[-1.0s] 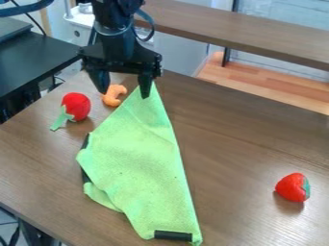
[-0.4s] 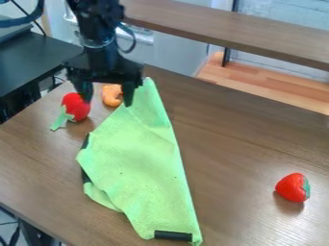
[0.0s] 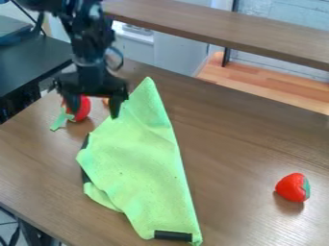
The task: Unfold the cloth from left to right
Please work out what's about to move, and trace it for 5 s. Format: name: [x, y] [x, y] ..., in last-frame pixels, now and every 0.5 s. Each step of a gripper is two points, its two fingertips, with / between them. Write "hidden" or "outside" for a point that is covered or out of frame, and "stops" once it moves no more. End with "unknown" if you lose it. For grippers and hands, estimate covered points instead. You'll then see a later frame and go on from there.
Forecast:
green cloth: [141, 167] [142, 167] [142, 167] [142, 167] [142, 167] [137, 168] [131, 169] [128, 169] stops
robot gripper: [75, 114]/[114, 118] [71, 128]/[108, 133] [67, 142]/[101, 147] [68, 153]/[96, 159] [85, 155]/[97, 158] [82, 153]/[92, 156] [72, 146]/[87, 149] [67, 143]/[83, 146] [65, 145]/[83, 148] [63, 149]/[85, 152] [69, 151]/[78, 152]

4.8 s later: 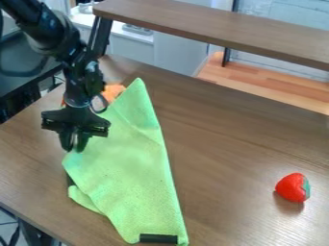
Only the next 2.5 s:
green cloth: [128, 169] [128, 169] [131, 168] [135, 169] [144, 164] [151, 160]
robot gripper: [68, 151]/[79, 152] [70, 151]/[77, 151] [89, 140]/[95, 140] [147, 134]/[152, 134] [181, 126]/[187, 124] [208, 119]/[214, 116]

